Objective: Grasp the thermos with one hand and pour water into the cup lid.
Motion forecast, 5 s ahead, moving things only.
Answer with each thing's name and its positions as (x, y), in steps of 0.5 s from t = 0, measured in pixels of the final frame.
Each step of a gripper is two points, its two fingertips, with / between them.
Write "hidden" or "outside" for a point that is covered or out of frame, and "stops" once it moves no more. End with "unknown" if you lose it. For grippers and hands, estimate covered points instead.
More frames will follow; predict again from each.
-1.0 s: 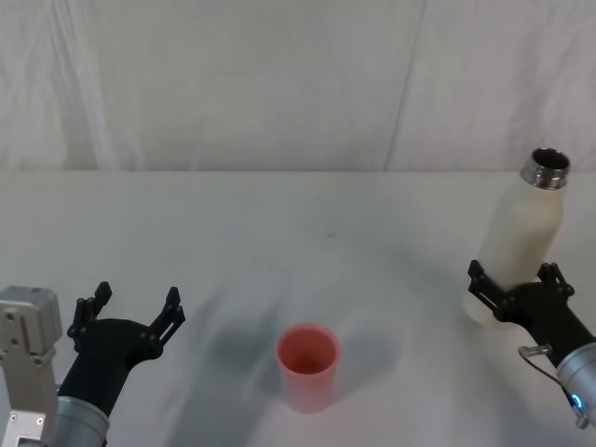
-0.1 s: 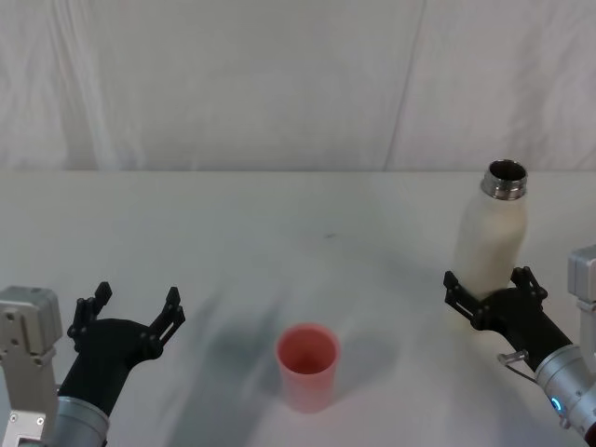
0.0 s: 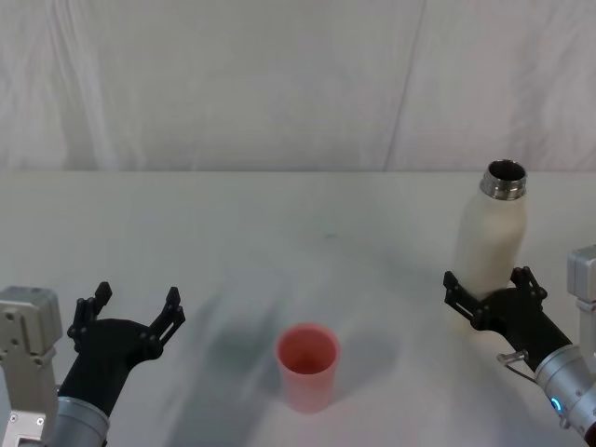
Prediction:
robot's right gripper: (441, 271)/(491, 259) (441, 273)/(492, 259) (441, 273)/(493, 259) (445, 274)/(497, 261) (450, 279)/(502, 265) (465, 284)/(517, 270) (476, 294)/(530, 278) (478, 301)/(535, 287) (460, 303)/(516, 287) (450, 303)/(505, 286) (450, 303)/(505, 286)

